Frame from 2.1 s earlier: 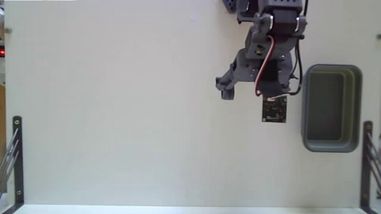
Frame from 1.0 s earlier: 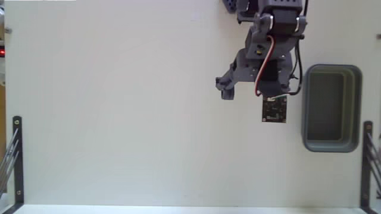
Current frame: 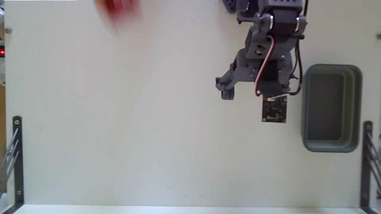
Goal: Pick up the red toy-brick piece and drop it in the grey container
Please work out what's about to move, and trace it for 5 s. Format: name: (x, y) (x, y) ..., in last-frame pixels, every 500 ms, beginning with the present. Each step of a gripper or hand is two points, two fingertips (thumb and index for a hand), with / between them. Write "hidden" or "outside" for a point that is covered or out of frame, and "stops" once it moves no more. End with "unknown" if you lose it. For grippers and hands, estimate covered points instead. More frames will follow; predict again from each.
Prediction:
red toy-brick piece: (118, 4) (201, 129) stops
human hand: (136, 12)/(117, 29) (209, 117)/(193, 141) (210, 118)/(186, 146) outside outside outside outside outside outside outside outside

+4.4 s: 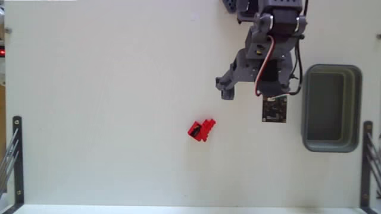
gripper: (260, 93)/(259, 45) (260, 93)/(259, 45) (260, 93)/(259, 45) (260, 93)/(259, 45) (260, 93)/(259, 45) (260, 93)/(259, 45) (260, 93)/(260, 45) (260, 93)/(260, 45) (257, 93)/(258, 45) (243, 92)/(251, 45) (234, 90)/(247, 44)

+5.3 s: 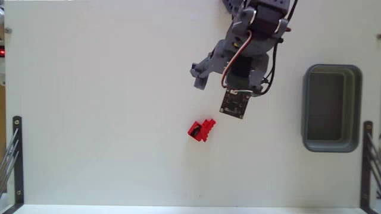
gripper: (230, 89)/(245, 44) (231, 89)/(245, 44) (226, 99)/(241, 53) (222, 110)/(238, 64) (218, 115)/(234, 69) (214, 126)/(231, 79) (212, 134)/(228, 87) (211, 135)/(228, 88) (210, 137)/(226, 91) stops

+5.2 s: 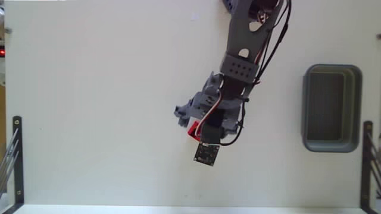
gripper: (209, 135)/(225, 91) (209, 134)/(225, 91) (209, 134)/(224, 91) (209, 134)/(224, 91) (209, 134)/(224, 91) (209, 134)/(224, 93) (209, 134)/(223, 95) (208, 135)/(222, 97) (208, 135)/(221, 100) (208, 135)/(220, 102) (208, 135)/(219, 104)

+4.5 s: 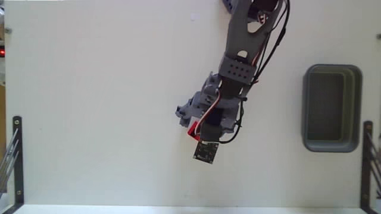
gripper: (208, 135)/(220, 102) (208, 135)/(219, 104) (208, 136)/(218, 107) (208, 136)/(217, 109) (208, 136)/(216, 112) (207, 136)/(215, 115) (207, 137)/(214, 117) (207, 137)/(213, 120) (207, 137)/(212, 122) (207, 137)/(212, 124) (207, 137)/(211, 126)

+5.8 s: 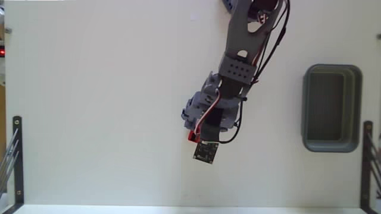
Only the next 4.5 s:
red toy-brick piece: (202, 133) (202, 133) (202, 133) (203, 134) (203, 136) (203, 138) (204, 140) (204, 143) (219, 145) (233, 147)
gripper: (207, 137)/(211, 127) (207, 137)/(211, 127) (208, 135)/(211, 125) (209, 135)/(213, 124) (209, 140)/(213, 129) (210, 144)/(214, 132) (211, 146)/(215, 134) (211, 146)/(215, 134) (214, 147)/(218, 134) (239, 152)/(241, 139)

